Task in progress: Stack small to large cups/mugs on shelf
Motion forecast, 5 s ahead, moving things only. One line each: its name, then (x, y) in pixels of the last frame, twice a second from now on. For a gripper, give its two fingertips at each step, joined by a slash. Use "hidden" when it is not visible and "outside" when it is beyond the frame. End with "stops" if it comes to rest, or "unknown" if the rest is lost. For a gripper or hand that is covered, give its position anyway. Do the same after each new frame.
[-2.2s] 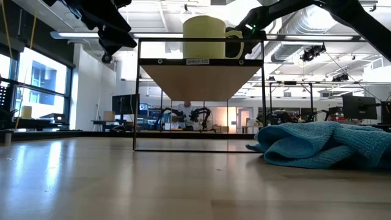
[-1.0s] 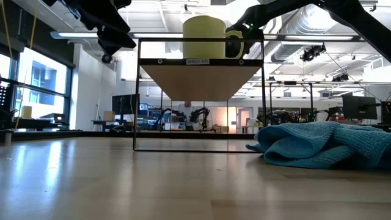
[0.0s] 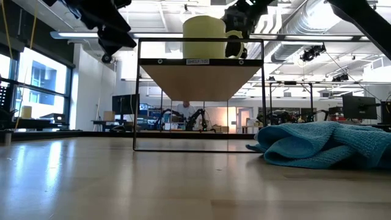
purple faceted translucent cup: hidden (221, 69) (224, 59) (230, 52) (252, 64) (274, 65) (301, 89) (315, 97) (323, 101) (328, 102) (328, 102)
robot's left gripper: (135, 45)/(129, 32) (135, 44)/(130, 31) (136, 44)/(130, 31) (138, 41)/(132, 28) (138, 41)/(132, 28) (141, 37)/(136, 24) (143, 34)/(138, 21) stops
robot's right gripper: (226, 57)/(226, 57) (230, 57)/(230, 57) (233, 44)/(233, 44) (241, 33)/(241, 33) (267, 45)/(267, 45) (288, 46)/(288, 46) (315, 64)/(315, 64) (334, 72)/(334, 72) (337, 68)/(337, 68) (337, 70)/(337, 70) (350, 72)/(350, 72)

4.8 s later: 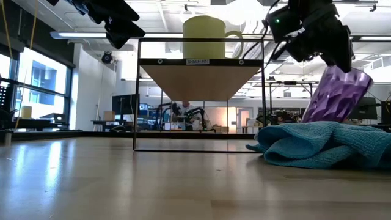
purple faceted translucent cup: (334, 105) (320, 99) (321, 98) (322, 97) (323, 97) (322, 99) (328, 103) (334, 107) (328, 106) (326, 116) (324, 124)
robot's left gripper: (144, 34)/(138, 20) (144, 34)/(138, 20) (144, 34)/(138, 21) (141, 35)/(135, 22) (141, 36)/(134, 22) (141, 36)/(134, 22) (141, 36)/(135, 22) (141, 35)/(135, 21) (141, 35)/(135, 21) (141, 35)/(135, 21) (137, 33)/(130, 18)
robot's right gripper: (348, 72)/(348, 72) (336, 67)/(336, 67) (338, 65)/(338, 65) (339, 64)/(339, 64) (342, 63)/(342, 63) (343, 64)/(343, 64) (336, 72)/(336, 72) (363, 83)/(363, 83) (348, 78)/(348, 78) (348, 77)/(349, 78) (345, 80)/(345, 81)

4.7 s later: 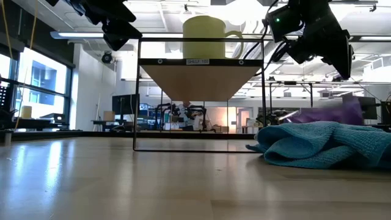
purple faceted translucent cup: (324, 123) (323, 125) (323, 126) (323, 126) (323, 126) (323, 126) (323, 126) (323, 126) (322, 126) (317, 126) (314, 126)
robot's left gripper: (141, 36)/(135, 22) (136, 31)/(127, 16) (136, 31)/(128, 16) (137, 31)/(128, 17) (134, 43)/(127, 31) (130, 50)/(123, 40) (131, 49)/(124, 40) (133, 49)/(125, 41) (134, 51)/(127, 45) stops
robot's right gripper: (346, 77)/(348, 79) (343, 83)/(343, 84) (359, 91)/(356, 91) (347, 78)/(352, 79) (331, 74)/(340, 76) (346, 94)/(357, 95) (347, 94)/(359, 94) (354, 100)/(368, 99) (353, 109)/(367, 108) (340, 119)/(353, 118) (338, 120)/(351, 118)

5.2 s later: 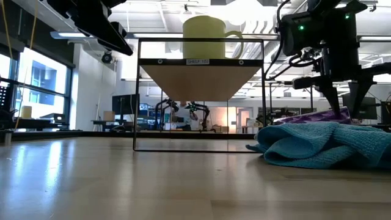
robot's left gripper: (131, 53)/(125, 47) (131, 54)/(124, 48) (131, 54)/(124, 48) (129, 56)/(122, 50) (130, 55)/(123, 49) (129, 56)/(123, 49) (129, 56)/(124, 48) (136, 48)/(132, 39) stops
robot's right gripper: (339, 119)/(352, 118) (344, 123)/(357, 122) (346, 143)/(357, 142) (348, 121)/(359, 120) (329, 111)/(339, 110) (322, 74)/(325, 74) (337, 90)/(339, 87) (338, 118)/(341, 115) (344, 118)/(347, 116) (358, 105)/(360, 104) (354, 96)/(351, 96)

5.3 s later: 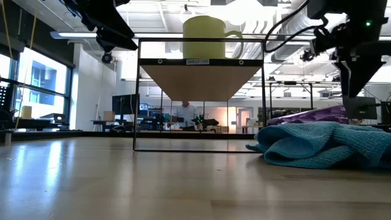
purple faceted translucent cup: (308, 126) (303, 125) (298, 125) (293, 125) (300, 98) (307, 72) (313, 51) (319, 54) (350, 53) (384, 37) hidden
robot's left gripper: (136, 48)/(133, 38) (136, 48)/(133, 38) (135, 50)/(131, 40) (131, 54)/(127, 45) (130, 55)/(127, 45) (135, 49)/(132, 38) (134, 49)/(130, 38) (131, 52)/(127, 41) stops
robot's right gripper: (350, 99)/(344, 96) (351, 119)/(344, 111) (328, 115)/(323, 106) (313, 115)/(313, 114) (333, 114)/(333, 114) (341, 52)/(341, 52) (344, 35)/(344, 35) (348, 33)/(348, 33) outside outside outside

